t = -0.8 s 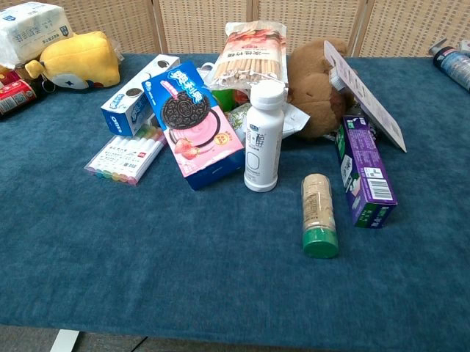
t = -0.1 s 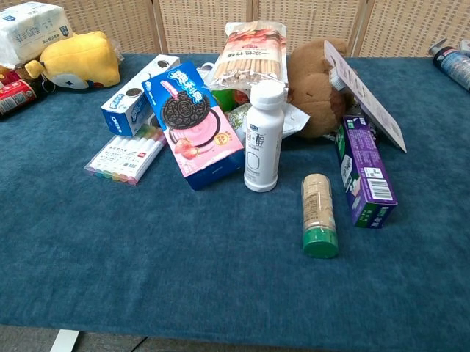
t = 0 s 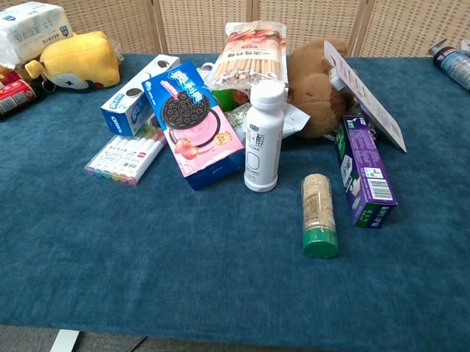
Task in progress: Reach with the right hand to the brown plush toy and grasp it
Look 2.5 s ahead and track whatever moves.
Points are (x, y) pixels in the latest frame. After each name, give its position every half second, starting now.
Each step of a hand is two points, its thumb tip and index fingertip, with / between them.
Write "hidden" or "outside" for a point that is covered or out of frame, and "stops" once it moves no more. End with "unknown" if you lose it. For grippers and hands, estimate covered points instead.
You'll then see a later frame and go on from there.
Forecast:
five-fingered robot hand: outside outside (383, 108)/(380, 50) (356, 110)/(356, 55) (341, 106)/(345, 53) (339, 101)/(347, 50)

